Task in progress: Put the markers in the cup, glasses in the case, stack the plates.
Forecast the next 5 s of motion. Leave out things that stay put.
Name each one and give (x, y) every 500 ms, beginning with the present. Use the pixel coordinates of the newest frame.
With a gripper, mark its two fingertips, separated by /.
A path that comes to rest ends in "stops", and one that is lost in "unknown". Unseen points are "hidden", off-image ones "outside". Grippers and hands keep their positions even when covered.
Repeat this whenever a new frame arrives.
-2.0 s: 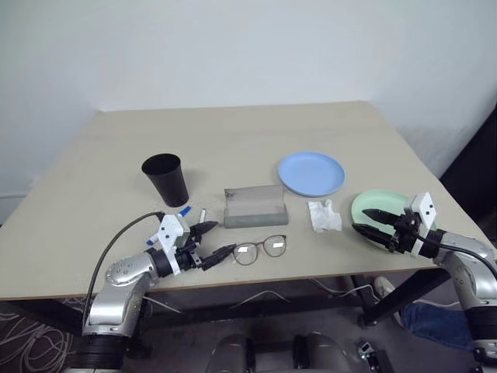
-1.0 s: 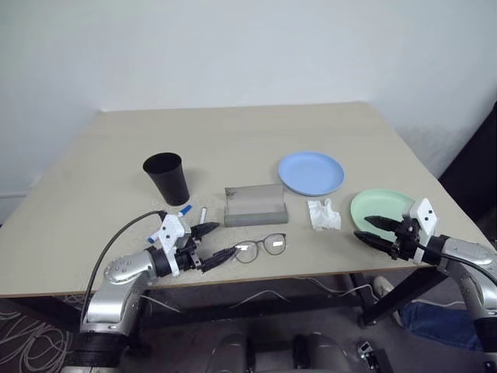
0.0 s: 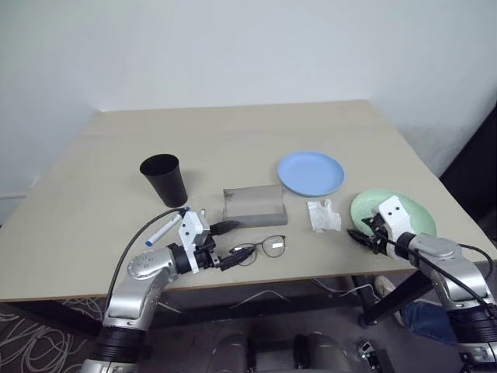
green plate: (393, 218) (392, 216) (390, 213) (377, 204) (343, 187) (310, 171) stops
crumpled white tissue: (323, 215) (323, 215) (323, 215) (323, 215) (323, 215) (323, 215) (323, 215) (323, 215) (323, 215) (320, 202) (317, 185)
left gripper: (241, 223)/(256, 247) (241, 223)/(257, 247) (241, 222)/(257, 246) (241, 221)/(258, 245) (242, 219)/(259, 243) (243, 218)/(260, 241) (240, 216)/(257, 239) (244, 214)/(261, 238) stops
right gripper: (361, 220)/(346, 231) (359, 220)/(349, 227) (357, 218)/(351, 223) (346, 211)/(343, 214) (320, 197)/(317, 202) (293, 184)/(290, 190) (298, 169)/(293, 182) (324, 190)/(315, 209) (329, 201)/(318, 214) (325, 192)/(317, 201) (321, 179)/(316, 184)

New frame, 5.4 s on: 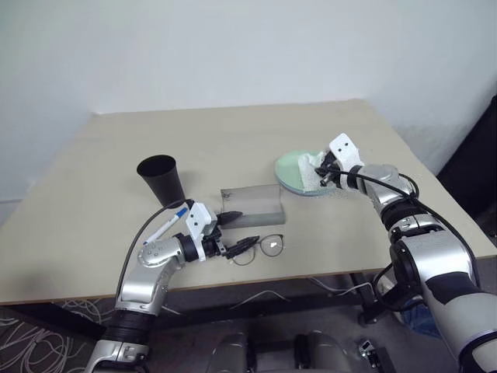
dark-framed glasses: (258, 249) (258, 249) (258, 249) (258, 249) (259, 249) (262, 238) (265, 190) (263, 189) (259, 199) (256, 210) (256, 210)
left gripper: (243, 213)/(260, 237) (242, 209)/(258, 235) (254, 219)/(256, 248) (263, 230)/(259, 253) (263, 240)/(261, 252) (264, 235)/(262, 240) (268, 191)/(266, 195) (266, 187)/(265, 193) (263, 193)/(263, 203) (260, 200)/(261, 213) (255, 178)/(254, 183)
right gripper: (317, 168)/(315, 170) (312, 165)/(305, 179) (302, 198)/(298, 214) (301, 209)/(295, 225) (301, 208)/(295, 224) (301, 207)/(295, 224) (301, 207)/(295, 223) (301, 208)/(294, 224) (300, 209)/(294, 225) stops

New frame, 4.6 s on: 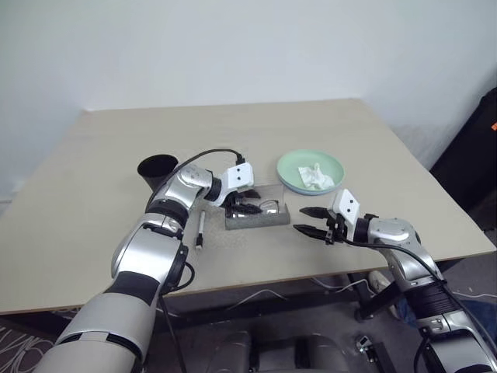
gray glasses case: (256, 207) (256, 207) (256, 209) (255, 218) stops
white marker with black cap: (200, 229) (200, 229) (200, 229) (200, 229) (200, 229) (200, 229) (198, 230) (195, 230) (192, 216) (183, 145) hidden
left gripper: (261, 197)/(262, 211) (253, 173)/(252, 176) (250, 188)/(248, 191) (249, 205)/(248, 208) (230, 203)/(228, 206) (212, 203)/(211, 206) (203, 209)/(206, 210) (194, 214)/(202, 215) (188, 203)/(197, 203) (182, 132)/(190, 132) (169, 115)/(182, 117)
right gripper: (299, 210)/(293, 225) (296, 211)/(290, 226) (296, 209)/(290, 225) (298, 203)/(291, 218) (296, 202)/(289, 217) (295, 202)/(289, 217) (295, 203)/(289, 217) (295, 203)/(289, 217) (295, 203)/(289, 217) stops

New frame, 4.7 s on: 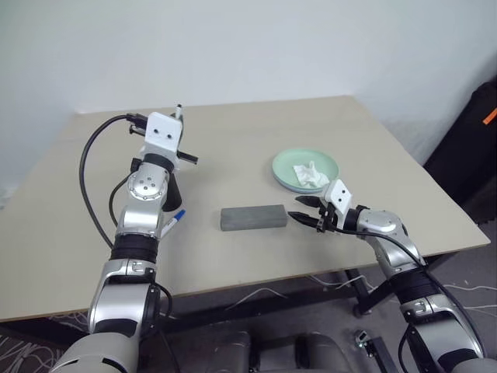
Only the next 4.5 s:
white marker with black cap: (175, 130) hidden hidden hidden (162, 187) (162, 187) hidden hidden hidden hidden
white marker with blue cap: (165, 230) (165, 230) (165, 230) (160, 233) (157, 232) (156, 222) (172, 180) (170, 144) (167, 163) (163, 183)
left gripper: (175, 115)/(182, 116) (165, 115)/(181, 119) (155, 114)/(180, 121) (176, 158)/(195, 169) (159, 204)/(175, 213) (166, 206)/(175, 212) (179, 162)/(187, 166) (168, 117)/(178, 120) (156, 117)/(174, 123) (144, 118)/(170, 125)

